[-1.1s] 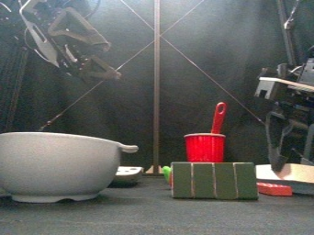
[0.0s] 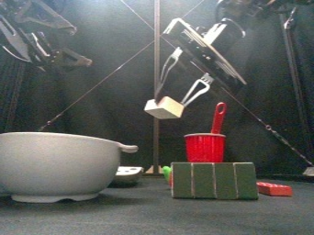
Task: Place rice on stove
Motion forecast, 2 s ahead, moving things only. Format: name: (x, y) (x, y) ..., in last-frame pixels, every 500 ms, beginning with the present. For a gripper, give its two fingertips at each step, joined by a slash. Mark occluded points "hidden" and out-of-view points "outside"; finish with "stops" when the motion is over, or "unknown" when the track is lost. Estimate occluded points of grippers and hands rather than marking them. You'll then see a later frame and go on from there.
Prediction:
white rice block: (164, 108) (130, 117) (118, 135) (113, 151) (115, 160)
right gripper: (156, 103)/(181, 107) (124, 112)/(144, 116) (112, 131)/(131, 134) (107, 147)/(126, 150) (107, 153)/(129, 158)

